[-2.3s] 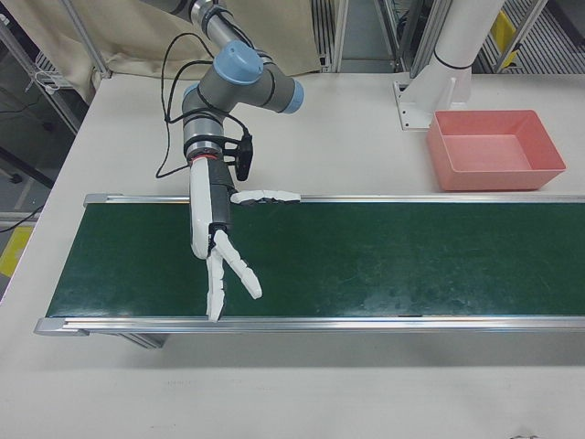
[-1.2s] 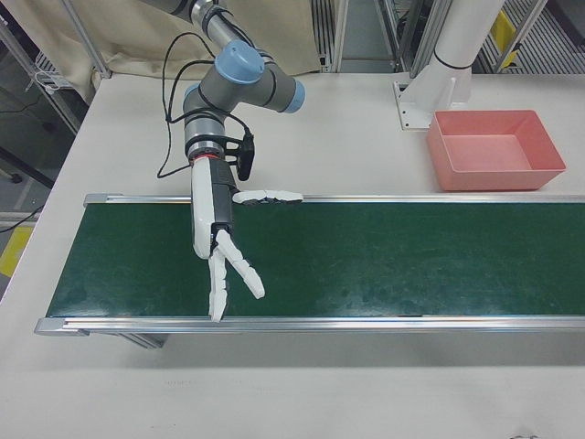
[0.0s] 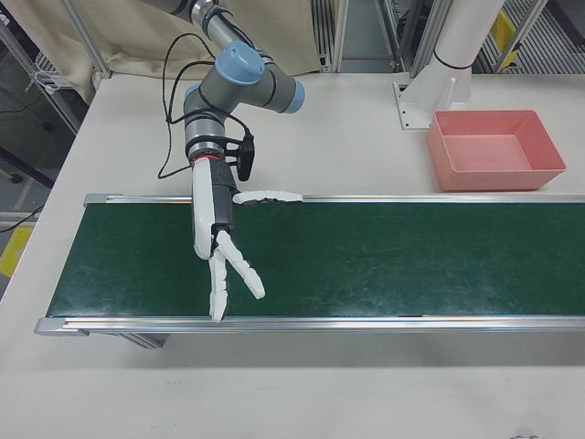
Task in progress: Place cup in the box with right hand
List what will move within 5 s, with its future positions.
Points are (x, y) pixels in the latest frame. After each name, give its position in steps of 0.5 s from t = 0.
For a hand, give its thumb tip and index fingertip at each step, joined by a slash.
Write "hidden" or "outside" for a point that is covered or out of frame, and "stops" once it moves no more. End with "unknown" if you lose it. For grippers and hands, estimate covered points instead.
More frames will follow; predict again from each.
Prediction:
blue plastic cup: hidden hidden hidden hidden hidden (583, 240) (573, 239) (554, 239) (541, 239) (523, 238) (500, 238)
five-fingered robot hand: (302, 198)/(262, 295) (302, 199)/(263, 295) (302, 199)/(264, 295) (303, 199)/(266, 295) (310, 199)/(277, 296) (317, 199)/(288, 296) (328, 201)/(303, 297) (340, 203)/(320, 297) (343, 200)/(326, 296) stops

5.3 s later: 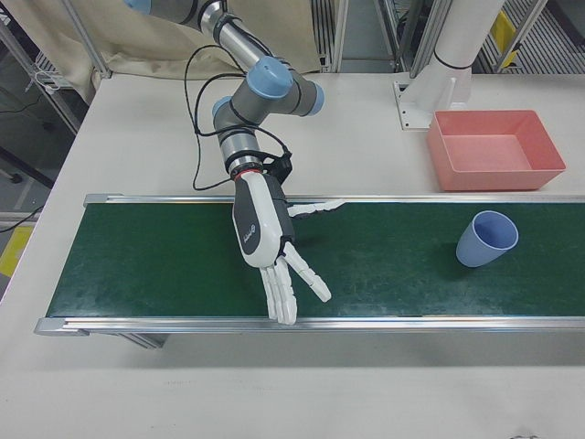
blue plastic cup: (487, 238) (466, 238) (445, 238) (423, 238) (404, 238) (384, 238) (369, 238) (357, 237) (388, 204) (436, 160) (484, 115)
five-fingered robot hand: (344, 201)/(328, 299) (353, 201)/(340, 297) (362, 201)/(353, 294) (372, 200)/(365, 292) (375, 201)/(369, 291) (379, 202)/(373, 290) (376, 206)/(376, 284) (369, 212)/(378, 274) (397, 177)/(421, 236) (439, 125)/(479, 189) (481, 74)/(537, 142)

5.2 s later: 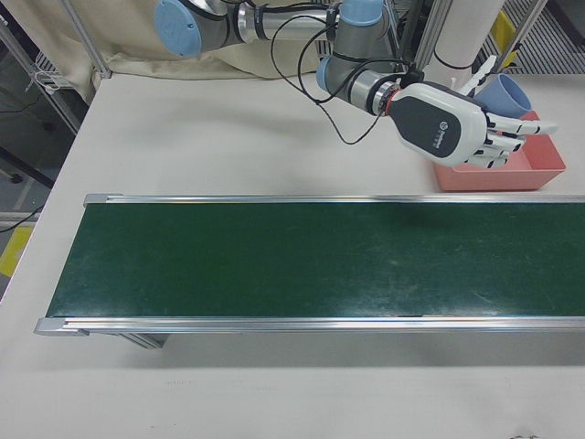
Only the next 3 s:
blue plastic cup: (499, 101) (498, 92) (494, 95) (485, 120) (478, 139) stops
five-fingered robot hand: (495, 58)/(556, 127) (495, 55)/(548, 112) (496, 54)/(543, 102) (497, 55)/(542, 103) (479, 70)/(515, 121) (402, 122)/(405, 186) (326, 175)/(295, 252)

